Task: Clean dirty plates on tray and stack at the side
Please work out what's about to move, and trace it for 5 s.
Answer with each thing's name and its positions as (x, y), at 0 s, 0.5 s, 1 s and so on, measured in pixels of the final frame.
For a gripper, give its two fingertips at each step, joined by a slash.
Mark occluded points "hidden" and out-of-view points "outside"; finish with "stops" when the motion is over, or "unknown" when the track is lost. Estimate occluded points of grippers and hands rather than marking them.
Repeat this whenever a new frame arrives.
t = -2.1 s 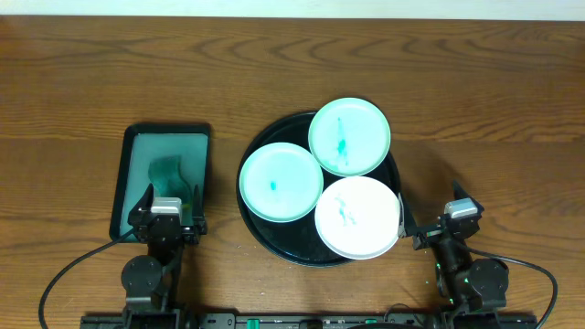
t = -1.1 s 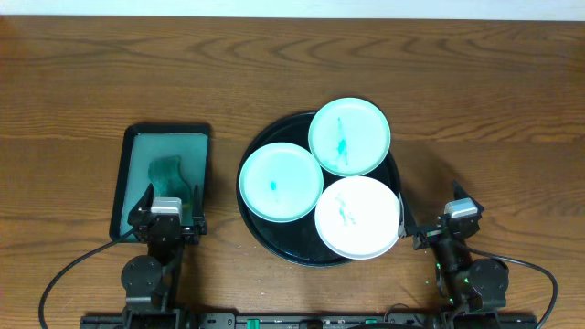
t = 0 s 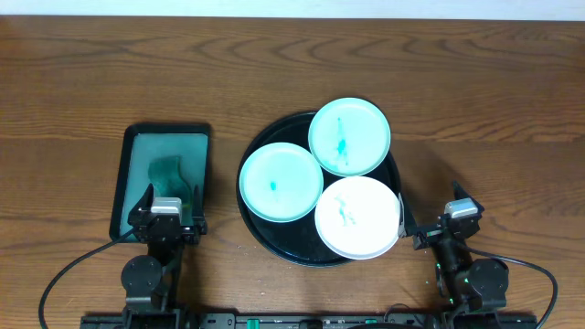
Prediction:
robot's left gripper: (154, 186)/(195, 187) (154, 186)/(195, 187) (154, 186)/(195, 187) (154, 186)/(195, 187) (158, 188)/(197, 188) (180, 206)/(213, 201) (166, 187)/(204, 177) (168, 193)/(205, 183) stops
robot's right gripper: (401, 193)/(449, 183) (401, 193)/(450, 183) (401, 193)/(450, 183) (401, 193)/(450, 183) (401, 193)/(450, 183) (401, 193)/(450, 183) (401, 193)/(450, 183) (401, 193)/(450, 183) (404, 191)/(453, 181) (398, 195)/(447, 182) (411, 154)/(463, 144)

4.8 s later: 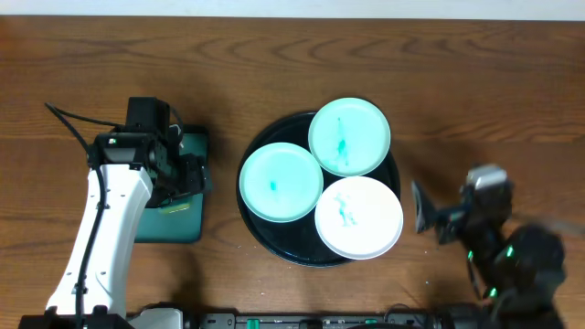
robot's right gripper: (414, 183)/(468, 168) (396, 145)/(442, 142) (380, 149)/(421, 153) (352, 149)/(391, 153) (310, 154)/(350, 149) (321, 167)/(345, 168) (310, 174)/(336, 173) (308, 180)/(329, 180) (312, 181)/(321, 182) (318, 185)/(318, 185) (318, 184)/(318, 184)

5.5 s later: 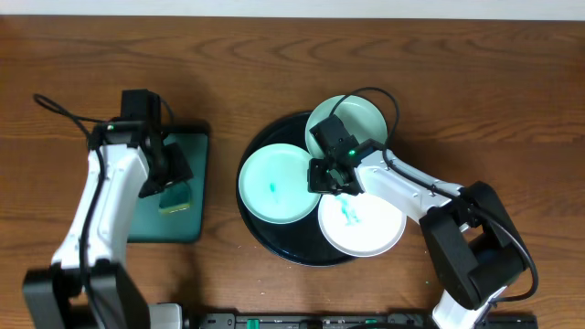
green and yellow sponge: (170, 184) (170, 184) (170, 186) (168, 182) (155, 162) (143, 142) (150, 156) (166, 181) (229, 179) (261, 182) (282, 188)
robot's left gripper: (157, 185)/(182, 174) (164, 188)/(182, 180) (168, 187)/(180, 182) (170, 182)/(172, 181) (141, 148)/(144, 147) (139, 146)/(141, 146) (149, 158)/(151, 157) (165, 184)/(167, 183) (229, 178)/(231, 177) (263, 178)/(264, 178) (280, 183)/(282, 182)

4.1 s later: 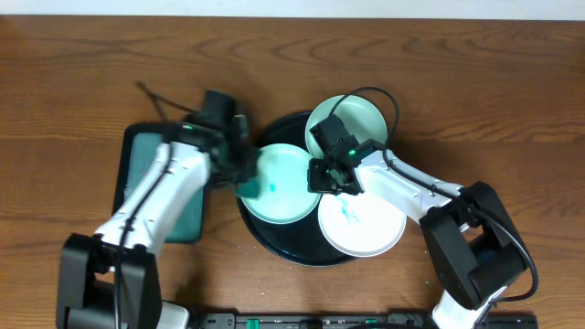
mint green plate: (280, 184) (280, 184) (280, 184) (275, 185) (267, 186) (260, 187) (272, 190) (282, 183) (282, 183) (277, 187) (273, 190)
mint green plate: (346, 134) (346, 134) (346, 134) (341, 134) (332, 134) (324, 133) (333, 133) (348, 132) (346, 131) (337, 130) (327, 129)
white plate: (362, 216) (362, 216) (362, 216) (357, 215) (350, 215) (342, 215) (356, 213) (365, 212) (364, 211) (362, 208) (359, 205)
round black tray: (318, 188) (318, 188) (318, 188) (313, 188) (305, 189) (297, 189) (309, 190) (321, 186) (320, 186) (314, 186) (309, 187)
green and yellow sponge: (244, 177) (265, 183) (287, 189) (283, 192) (263, 193) (243, 194) (259, 198) (277, 188) (289, 182) (274, 185) (259, 188)
robot's left gripper: (247, 172)/(249, 172) (264, 179)/(266, 178) (292, 188)/(294, 188) (303, 191)/(305, 191) (267, 184)/(268, 184) (235, 195)/(236, 194) (260, 198)/(262, 198) (288, 184)/(290, 184) (300, 178)/(302, 178) (263, 166)/(265, 166) (234, 175)/(236, 175)
robot's right gripper: (317, 184)/(317, 184) (317, 184)/(317, 184) (318, 184)/(318, 184) (318, 184)/(318, 184) (312, 184)/(312, 184) (302, 186)/(302, 186) (311, 187)/(311, 187) (320, 183)/(320, 183) (320, 183)/(320, 183) (317, 182)/(317, 182) (309, 185)/(309, 185)

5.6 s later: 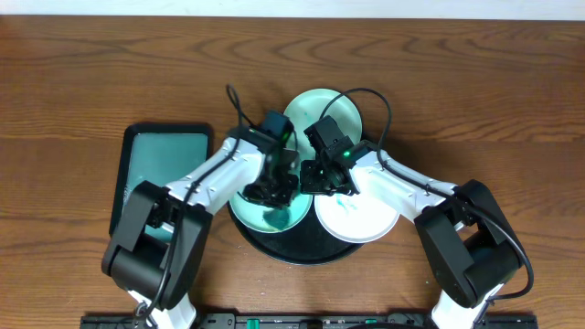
mint green plate: (271, 192) (271, 192) (271, 192) (271, 192) (271, 192) (275, 191) (298, 183) (321, 175) (323, 167) (295, 156) (276, 148)
green and yellow sponge: (274, 204) (280, 206) (235, 186) (168, 180) (171, 187) stops
robot's left gripper: (283, 206)/(285, 206) (291, 206)/(292, 206) (234, 183)/(236, 183) (157, 177)/(159, 176) (164, 191)/(178, 184) (155, 185)/(187, 169) (148, 191)/(182, 172) (155, 194)/(188, 174) stops
robot's right gripper: (310, 185)/(310, 185) (310, 186)/(310, 186) (311, 186)/(311, 186) (310, 186)/(310, 186) (311, 186)/(311, 186) (308, 186)/(308, 186) (297, 192)/(297, 192) (365, 216)/(365, 216) (352, 158)/(352, 158) (324, 140)/(324, 140) (299, 133)/(299, 133)

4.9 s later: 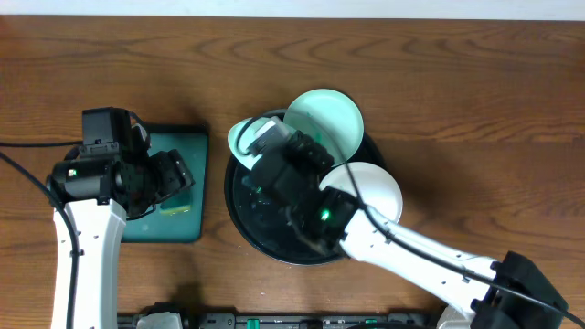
mint green plate: (272, 148) (292, 149) (292, 153) (312, 137) (332, 121) (372, 110) (460, 127) (461, 140) stops
robot's right gripper: (299, 133)/(299, 133) (305, 136)/(305, 136) (302, 140)/(302, 140) (301, 141)/(301, 141) (329, 149)/(329, 149) (421, 123)/(421, 123) (491, 158)/(491, 158) (480, 153)/(491, 170) (412, 109)/(429, 113) (346, 119)/(361, 118) (333, 124)/(348, 123)

